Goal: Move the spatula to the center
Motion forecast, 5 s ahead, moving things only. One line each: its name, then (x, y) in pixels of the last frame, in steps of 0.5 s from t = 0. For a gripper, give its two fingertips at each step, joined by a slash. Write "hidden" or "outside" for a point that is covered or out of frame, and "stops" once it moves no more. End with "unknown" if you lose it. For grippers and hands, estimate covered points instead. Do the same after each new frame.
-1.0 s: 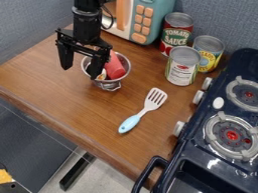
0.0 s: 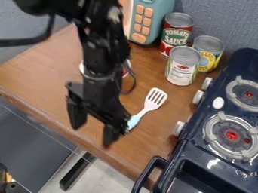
white spatula with blue handle: (144, 110) (144, 110) (144, 110) (144, 110) (144, 109) (140, 107) (135, 105) (129, 99) (113, 91) (105, 87) (107, 85)
metal colander: (106, 69) (106, 69) (106, 69) (106, 69) (106, 69) (106, 69) (106, 69) (106, 69) (99, 68) (90, 66) (87, 66)
red plastic shaker: (111, 64) (111, 64) (111, 64) (111, 64) (111, 64) (111, 64) (111, 64) (111, 64) (104, 62) (96, 61) (94, 61)
toy sushi roll: hidden (96, 71) (96, 71) (96, 71) (96, 71) (96, 71) (96, 71) (96, 71) (88, 69) (79, 67) (76, 67)
black robot gripper: (77, 129)/(107, 145) (106, 124)/(135, 141) (116, 125)/(144, 143) (110, 123)/(138, 139) (114, 126)/(134, 136) (115, 128)/(127, 133) (109, 126)/(120, 131) (103, 118)/(115, 121) (95, 111)/(108, 112) (92, 108)/(107, 109) (94, 105)/(109, 108)

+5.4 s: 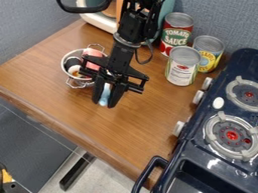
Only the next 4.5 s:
white spatula with blue handle: (109, 83) (107, 80) (106, 79) (92, 72) (81, 71) (88, 74) (96, 77) (99, 79) stops
metal colander: (85, 66) (85, 66) (85, 66) (65, 65) (51, 62) (53, 55) stops
red plastic shaker: (93, 61) (92, 61) (92, 61) (67, 58) (46, 56) (52, 50) (51, 49) (52, 49) hidden (52, 49)
toy sushi roll: (74, 67) (74, 67) (74, 67) (54, 68) (41, 70) hidden (42, 66) hidden hidden hidden
black robot gripper: (96, 103)/(110, 107) (89, 99)/(102, 101) (84, 97)/(96, 98) (82, 93)/(95, 94) (87, 97)/(100, 98) (88, 98)/(101, 100) (81, 97)/(93, 101) (73, 98)/(92, 105) (63, 82)/(89, 92) (63, 76)/(91, 88)

